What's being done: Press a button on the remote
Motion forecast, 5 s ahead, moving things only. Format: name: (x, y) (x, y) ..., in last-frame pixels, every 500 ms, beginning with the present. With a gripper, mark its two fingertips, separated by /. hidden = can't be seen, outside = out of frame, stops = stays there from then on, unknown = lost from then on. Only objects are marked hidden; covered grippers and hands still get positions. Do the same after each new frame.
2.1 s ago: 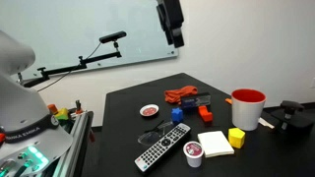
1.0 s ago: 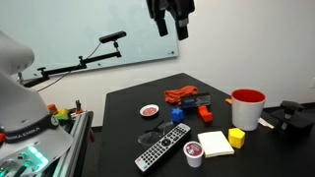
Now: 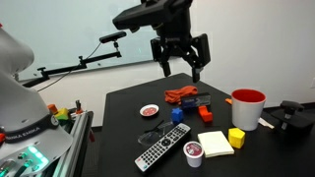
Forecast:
gripper: (196, 81)/(169, 76) (197, 93)/(171, 87) (196, 105)/(170, 99) (196, 107)/(171, 101) (194, 125)/(171, 115) (182, 130)/(169, 122) (174, 127)/(173, 126) (172, 124)/(171, 124) (174, 125)/(174, 125) (175, 128)/(175, 128) (176, 131)/(176, 131)

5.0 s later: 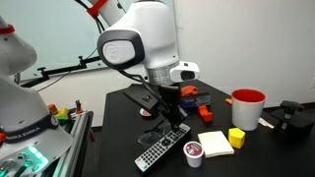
silver remote control: (162, 147) (162, 147) (162, 147) (165, 148) (168, 151) (173, 156) (174, 156) (174, 156) (176, 152) (178, 149) (178, 149)
pale yellow sticky note pad: (216, 144) (216, 144) (216, 144) (216, 144) (216, 144) (220, 145) (220, 145) stops
gripper: (176, 131)/(176, 131) (176, 133)/(176, 133) (177, 134)/(177, 134) (180, 135)/(180, 135) (184, 138)/(183, 138) (189, 142)/(189, 142) (189, 142)/(189, 142) (189, 142)/(189, 142) (192, 138)/(192, 138) (192, 136)/(192, 136) (196, 124)/(195, 124)

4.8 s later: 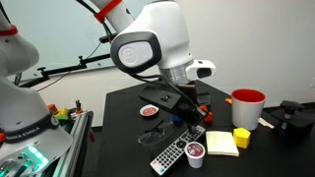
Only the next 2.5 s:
gripper: (193, 132)/(193, 132) (195, 112)/(195, 112) (186, 102)/(185, 102) (170, 67)/(170, 67) (163, 65)/(162, 65) (166, 67)/(158, 67)

